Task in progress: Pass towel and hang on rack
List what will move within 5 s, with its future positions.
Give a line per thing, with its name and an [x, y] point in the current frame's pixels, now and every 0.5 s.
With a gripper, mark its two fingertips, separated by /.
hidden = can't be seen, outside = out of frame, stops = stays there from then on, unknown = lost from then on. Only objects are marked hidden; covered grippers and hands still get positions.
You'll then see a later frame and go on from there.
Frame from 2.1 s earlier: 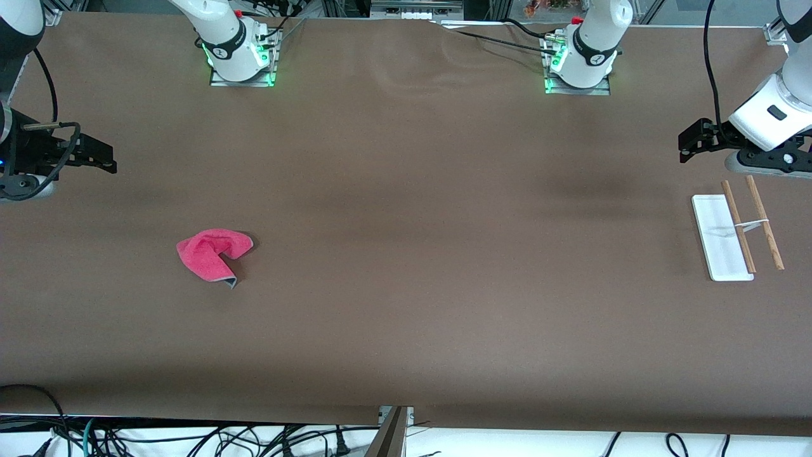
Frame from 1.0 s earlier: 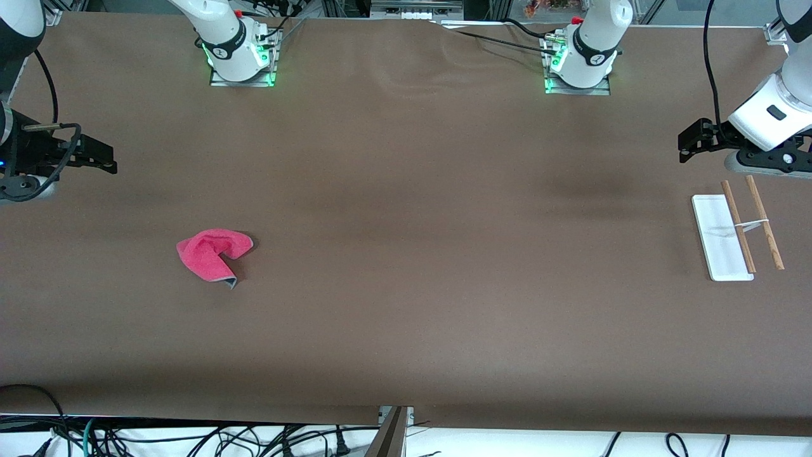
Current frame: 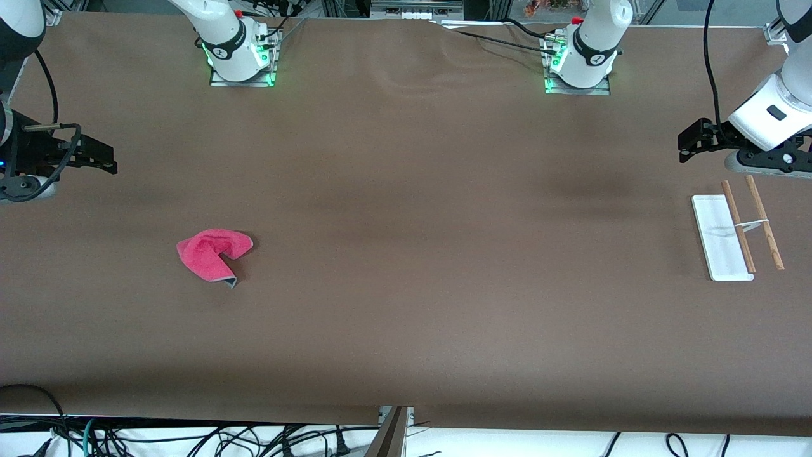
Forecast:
pink towel: [213, 254] [213, 254] [213, 254] [213, 254] [213, 254] [214, 254] [216, 256] [238, 257] [297, 243] [403, 219] [452, 197]
robot's left gripper: [684, 158]/[736, 162] [684, 158]/[736, 162] [684, 158]/[736, 162] [684, 158]/[736, 162] [684, 158]/[736, 162] [684, 158]/[736, 162] [684, 158]/[736, 162] [684, 158]/[736, 162] [665, 155]/[714, 163] [598, 158]/[634, 175] [541, 172]/[558, 207]
robot's right gripper: [60, 175]/[113, 169] [62, 176]/[115, 170] [92, 208]/[140, 201] [148, 255]/[188, 248] [166, 258]/[202, 252] [177, 253]/[210, 246] [195, 251]/[201, 250] [217, 253]/[219, 253] [280, 235]/[282, 235] [390, 209]/[392, 209] [444, 183]/[445, 182]

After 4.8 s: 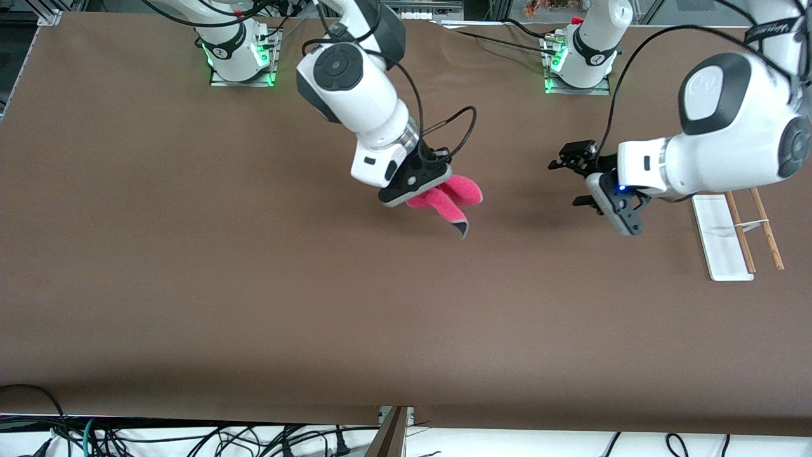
pink towel: [448, 201] [460, 190] [463, 189] [462, 189] [465, 193] [535, 203] [639, 217] [719, 229] [743, 233] stops
robot's left gripper: [555, 167]/[578, 199] [516, 171]/[521, 211] [486, 164]/[485, 202] [478, 171]/[478, 185] [489, 177]/[489, 178] [561, 178]/[561, 180] [692, 195]/[692, 197] [764, 200]/[765, 202] [805, 203]/[806, 204] [790, 206]/[795, 216] outside
robot's right gripper: [433, 190]/[435, 189] [449, 180]/[451, 180] [453, 180]/[455, 179] [453, 181]/[455, 180] [450, 185]/[453, 183] [419, 207]/[449, 192] [332, 238]/[373, 228] [198, 242]/[241, 245] [98, 210]/[141, 224] [54, 184]/[107, 189] [55, 181]/[109, 181]

